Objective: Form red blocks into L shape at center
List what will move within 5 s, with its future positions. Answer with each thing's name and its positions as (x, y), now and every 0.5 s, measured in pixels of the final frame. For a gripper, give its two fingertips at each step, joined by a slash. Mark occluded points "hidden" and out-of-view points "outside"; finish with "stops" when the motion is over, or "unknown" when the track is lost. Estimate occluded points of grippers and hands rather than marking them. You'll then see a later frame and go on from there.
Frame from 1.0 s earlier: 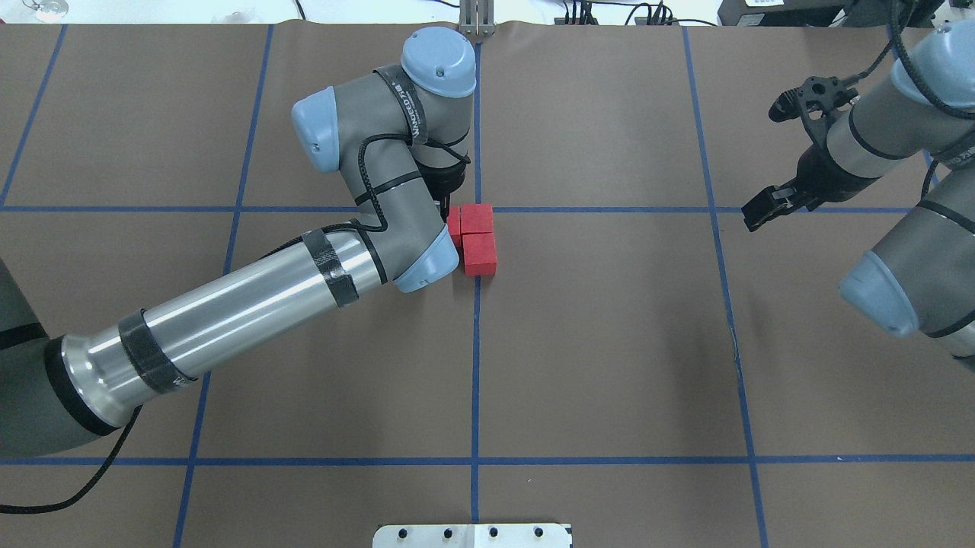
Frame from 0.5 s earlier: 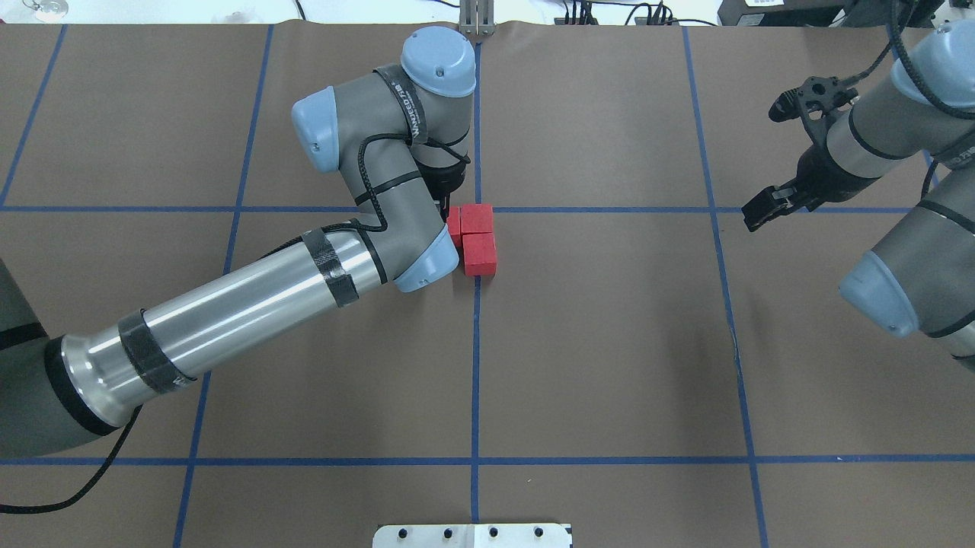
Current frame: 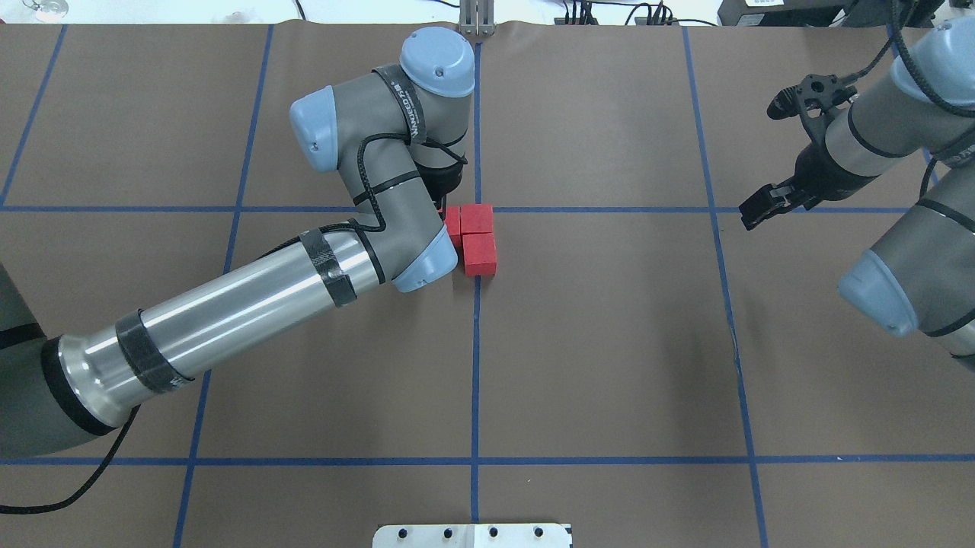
robot's left gripper: (428, 239)/(430, 193) (383, 192)/(398, 145) (305, 177)/(345, 140) (187, 147)/(247, 129) (35, 143)/(101, 142) outside outside outside outside stops
robot's right gripper: (744, 224)/(798, 205) (743, 215)/(797, 195) (765, 201)/(821, 180) (837, 172)/(897, 160) (909, 171)/(969, 159) outside outside outside outside outside outside

